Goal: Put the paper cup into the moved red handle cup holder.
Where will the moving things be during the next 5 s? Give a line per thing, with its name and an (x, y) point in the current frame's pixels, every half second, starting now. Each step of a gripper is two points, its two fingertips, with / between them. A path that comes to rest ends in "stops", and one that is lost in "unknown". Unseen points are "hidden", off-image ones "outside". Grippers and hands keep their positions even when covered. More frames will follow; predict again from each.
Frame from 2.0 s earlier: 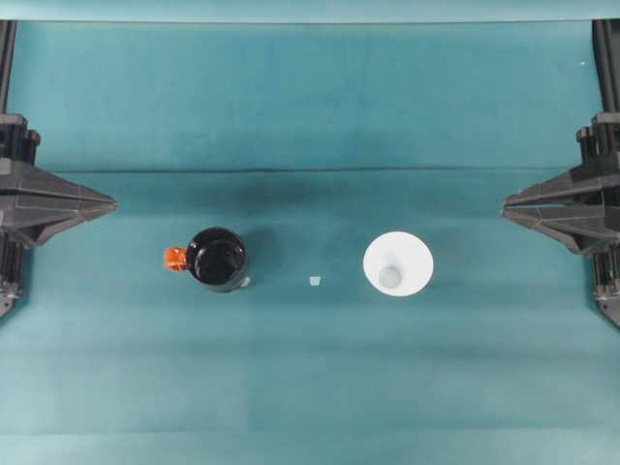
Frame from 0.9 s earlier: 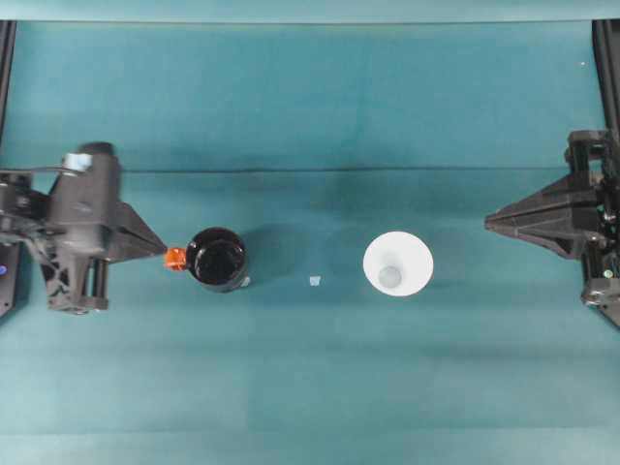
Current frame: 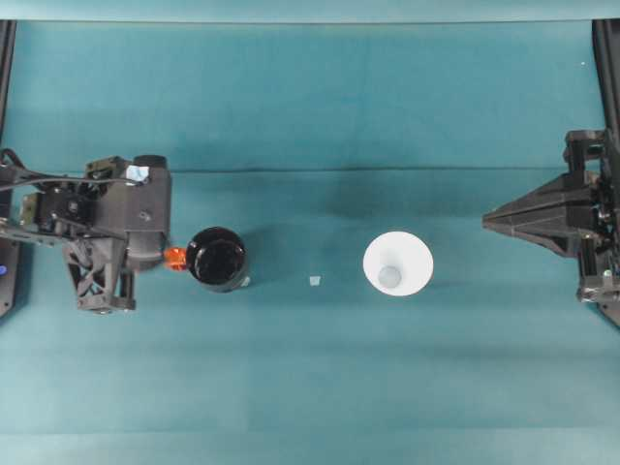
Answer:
black cup holder with red handle: (212, 260) (212, 260) (212, 260) (212, 260) (212, 260) (212, 262) (248, 259) (294, 254) (304, 258) (306, 265) (308, 267)
robot's left gripper: (180, 247)/(179, 265) (186, 232)/(183, 294) (194, 232)/(193, 291) (192, 234)/(190, 292) (197, 237)/(196, 288) (193, 256)/(193, 273) (222, 246)/(220, 265) (275, 242)/(273, 261) (285, 247)/(283, 266) (292, 257)/(290, 275) (291, 261)/(289, 279)

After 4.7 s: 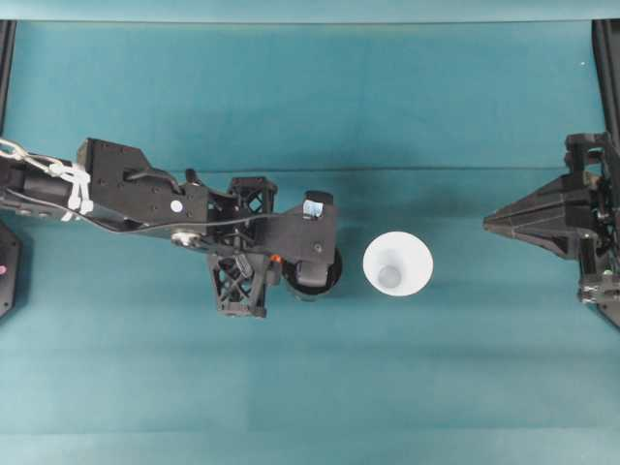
robot's left gripper: (291, 260)/(289, 278) (295, 260)/(293, 278) (293, 252)/(288, 288) (294, 242)/(287, 298) (248, 214)/(241, 274) (218, 214)/(209, 278) (207, 206)/(197, 274) (195, 204)/(185, 273) stops
robot's right gripper: (488, 222)/(488, 220) (488, 222)/(488, 220) (488, 222)/(488, 221) (487, 222)/(487, 220) (492, 222)/(492, 220) (486, 223)/(486, 218) (461, 243)/(471, 186) (425, 255)/(444, 191) (393, 264)/(414, 205) (387, 269)/(408, 212) (391, 271)/(411, 216)

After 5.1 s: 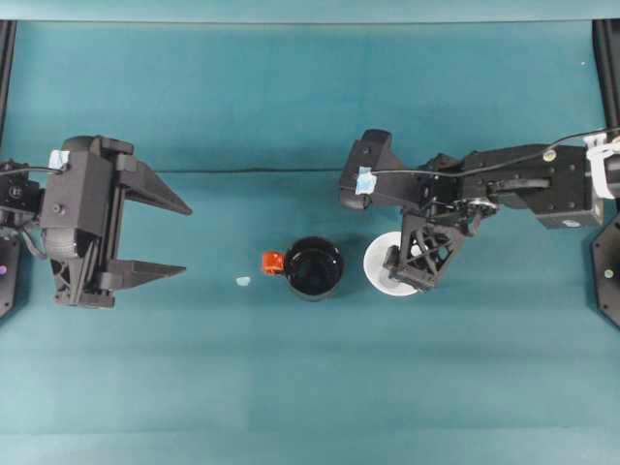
white paper cup: (398, 264) (399, 263) (389, 245) (375, 229) (348, 225) (317, 250) (316, 256) (315, 261) stops
robot's right gripper: (391, 269)/(410, 218) (396, 244)/(396, 243) (400, 244)/(400, 244) (380, 201)/(380, 201) (348, 192)/(348, 192) (316, 230)/(316, 230) (314, 241)/(314, 241) (314, 245)/(315, 242) (302, 282)/(321, 222) (294, 277)/(313, 218) (293, 255)/(311, 190)

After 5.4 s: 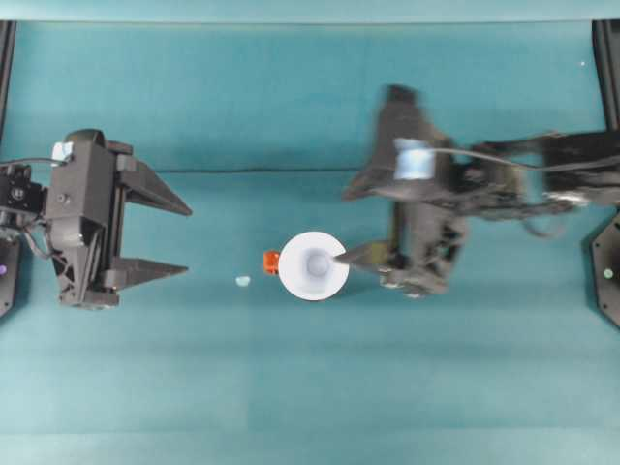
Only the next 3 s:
robot's right gripper: (331, 259)/(341, 189) (402, 258)/(406, 185) (436, 253)/(436, 176) stops

